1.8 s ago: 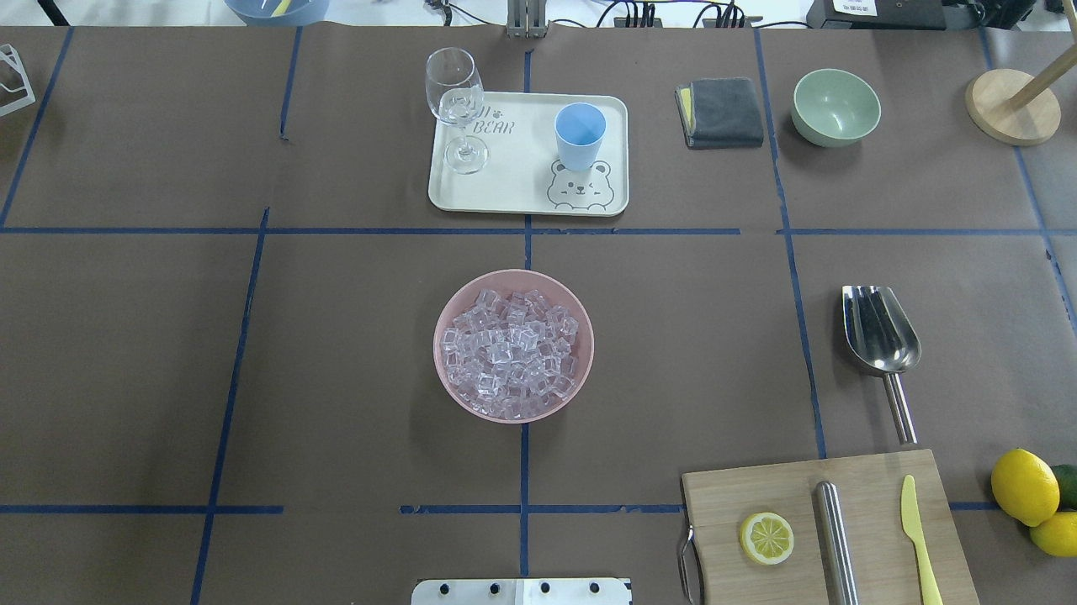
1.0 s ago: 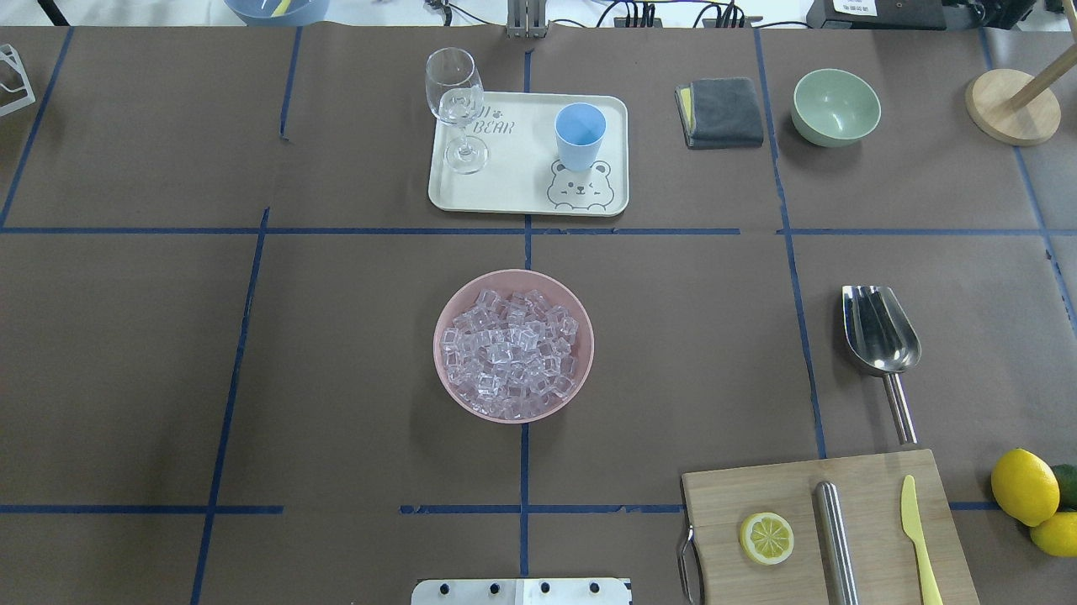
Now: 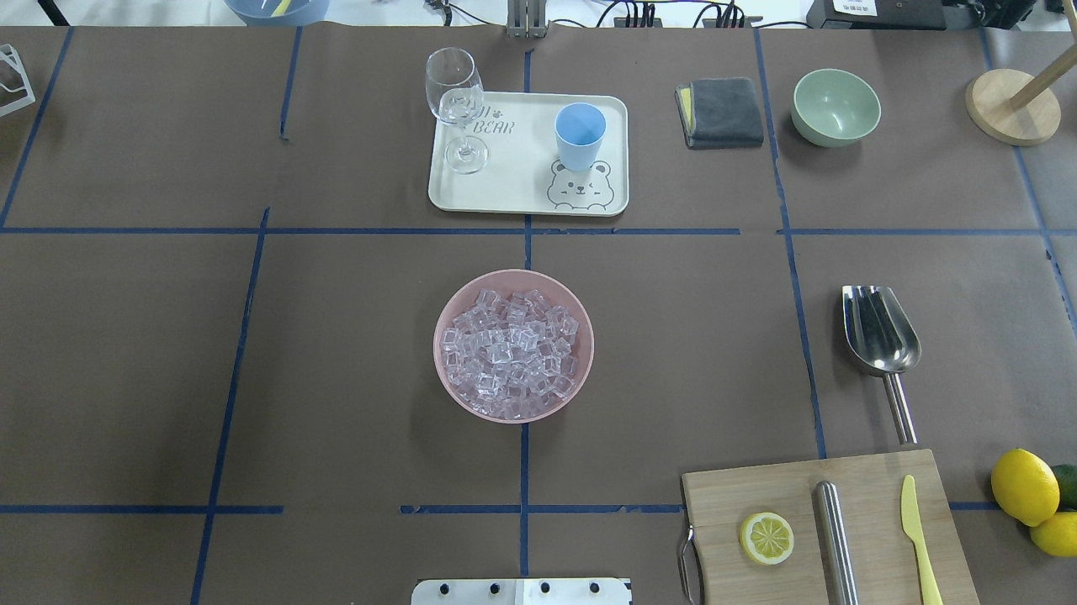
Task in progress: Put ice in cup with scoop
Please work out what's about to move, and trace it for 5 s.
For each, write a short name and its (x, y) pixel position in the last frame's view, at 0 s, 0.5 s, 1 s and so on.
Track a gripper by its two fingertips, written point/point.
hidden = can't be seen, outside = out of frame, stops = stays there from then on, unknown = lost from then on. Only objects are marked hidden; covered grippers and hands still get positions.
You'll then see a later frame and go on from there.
robot's left gripper: outside outside outside outside/(34, 150) (191, 183)/(207, 231) (340, 279)/(341, 336) (400, 306)/(398, 365) (420, 316)/(417, 375) (435, 323)/(432, 384) stops
robot's right gripper: outside outside outside (1043, 230)/outside (1023, 229)/outside (987, 249)/(1049, 243) (970, 269)/(1031, 259) (943, 305)/(1005, 301) (927, 346)/(989, 345) (888, 376)/(953, 378) (879, 407)/(935, 407)

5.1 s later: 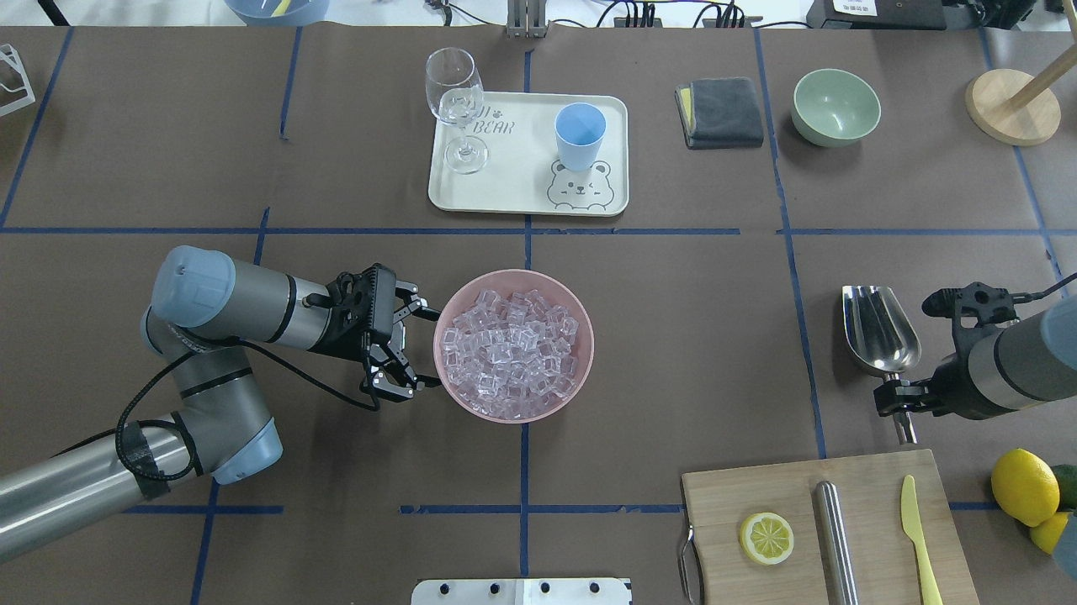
metal ice scoop: (882, 344) (882, 344) (879, 344) (865, 347) (826, 347) (772, 328) (702, 316) (643, 332) (607, 363) (591, 365) (575, 366)
robot's right gripper: (879, 409)/(932, 409) (871, 421)/(913, 420) (877, 423)/(902, 422) (877, 435)/(892, 433) (858, 433)/(872, 429) (832, 408)/(842, 397) (774, 379)/(783, 366) (723, 402)/(734, 387) (700, 426)/(710, 410) (698, 433)/(707, 416) (678, 430)/(687, 413)

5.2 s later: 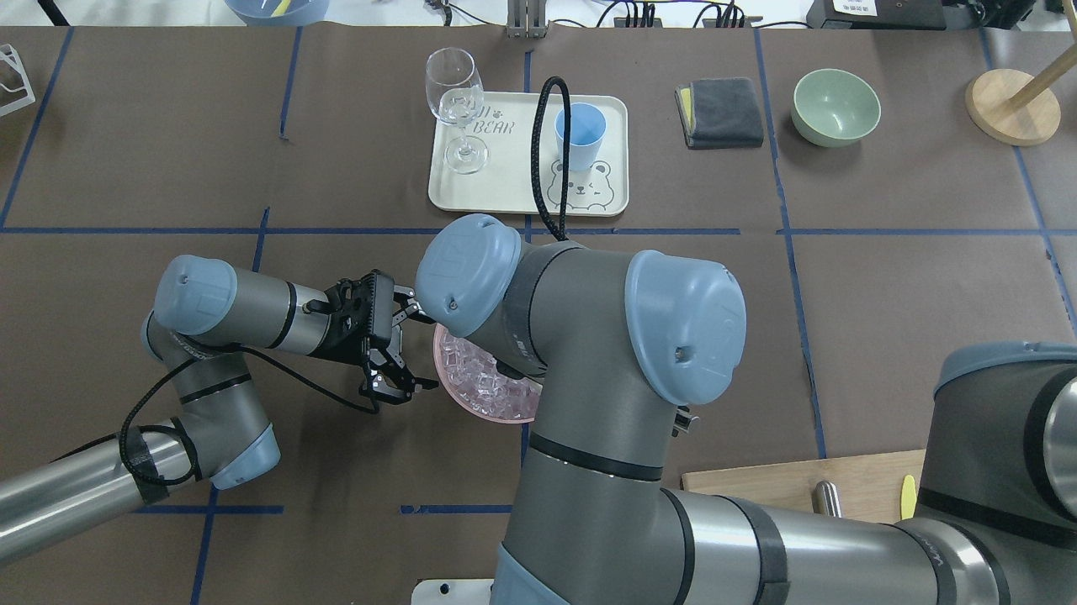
metal ice scoop: (569, 366) (545, 363) (532, 361) (527, 360) (525, 359) (523, 358) (523, 358) (525, 358) (528, 358) (528, 355) (525, 337)
robot's right gripper: (671, 430)/(679, 413) (649, 430)/(657, 413) (640, 427)/(647, 410) (628, 427)/(635, 411) (618, 424)/(625, 408) (617, 422)/(624, 407) (623, 420)/(630, 406) (625, 419)/(632, 405) (623, 418)/(631, 404) (622, 416)/(629, 401) (620, 407)/(628, 393)

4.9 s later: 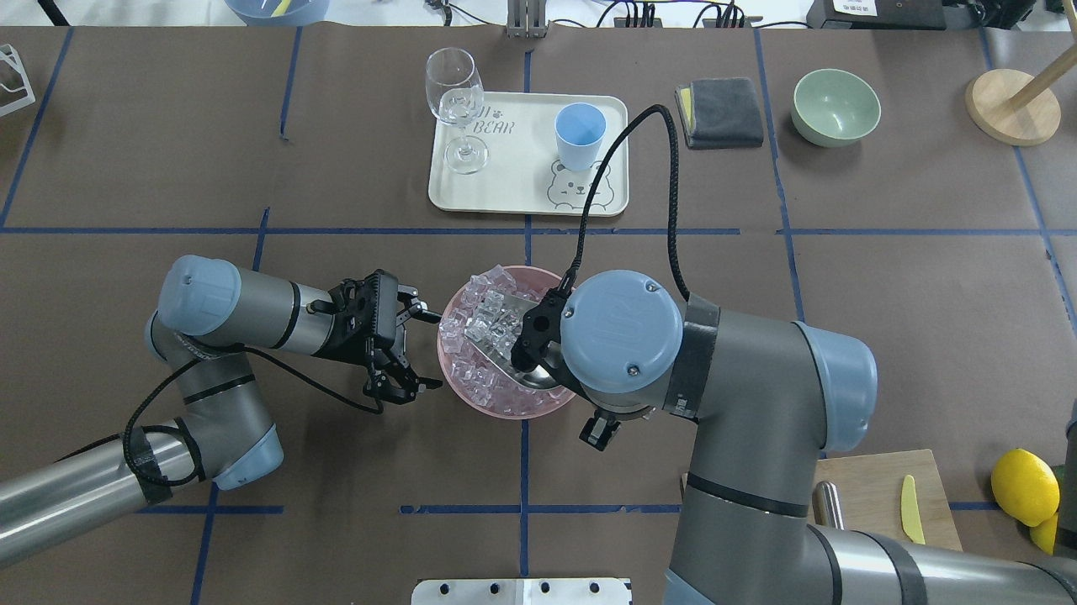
metal ice scoop: (523, 346) (539, 290) (594, 208) (638, 155) (653, 137) (656, 135) (647, 127) (640, 123) (637, 118) stops
robot's right gripper: (620, 410)/(628, 395) (626, 365)/(636, 351) (668, 289)/(679, 277) (707, 221)/(717, 210) (721, 202)/(731, 192) (722, 198)/(732, 187) (718, 190)/(727, 179) (719, 177)/(728, 166) (722, 163)/(732, 152) (722, 159)/(731, 148) (729, 154)/(737, 142)

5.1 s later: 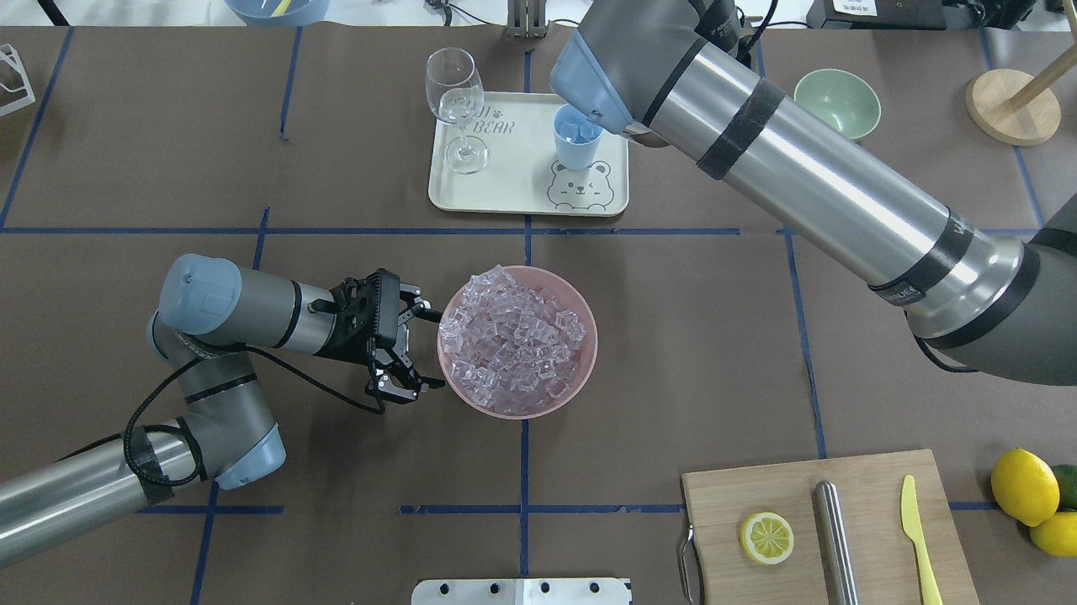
metal ice scoop: (634, 113) (658, 92) (682, 72) (706, 52) (771, 96) (840, 146) (891, 198) (917, 254) (897, 310) (876, 324) (868, 323)
robot's right gripper: (729, 153)/(738, 141) (732, 149)/(740, 138) (734, 134)/(744, 124) (750, 115)/(765, 108) (832, 151)/(848, 145) (896, 234)/(913, 229) (924, 296)/(941, 291) (941, 347)/(957, 343) (912, 401)/(928, 399) (886, 412)/(901, 412) (868, 406)/(885, 406)

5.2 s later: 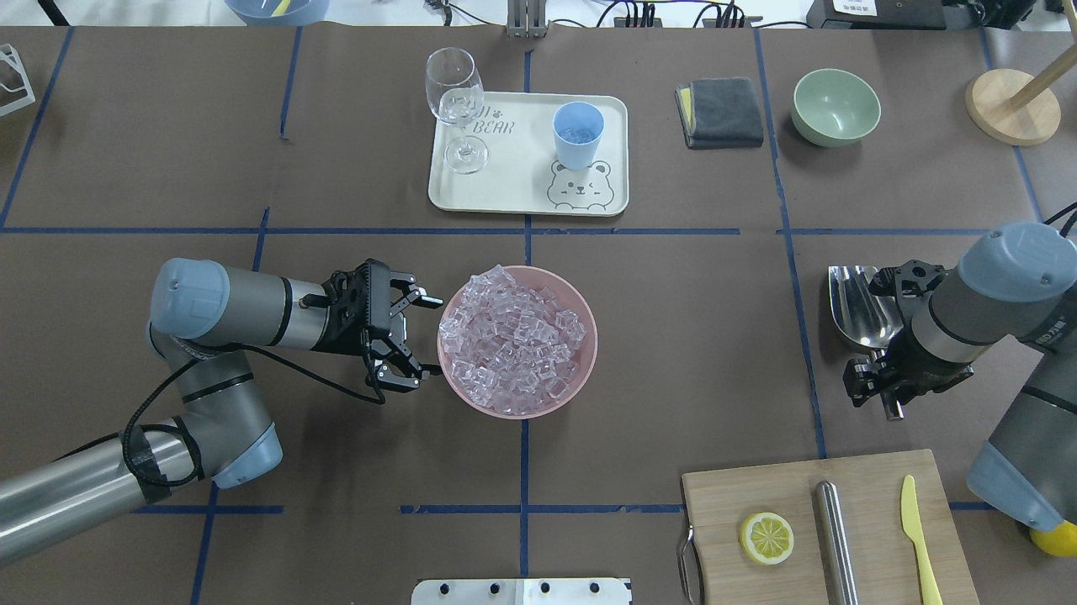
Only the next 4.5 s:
robot's left gripper: (439, 310)/(442, 370) (440, 310)/(442, 370) (439, 310)/(441, 370) (431, 308)/(434, 368) (389, 272)/(399, 329) (292, 203)/(315, 252) (64, 113)/(113, 147) outside outside outside
robot's right gripper: (856, 401)/(893, 400) (871, 329)/(937, 327) (1013, 258)/outside outside outside outside outside outside stops

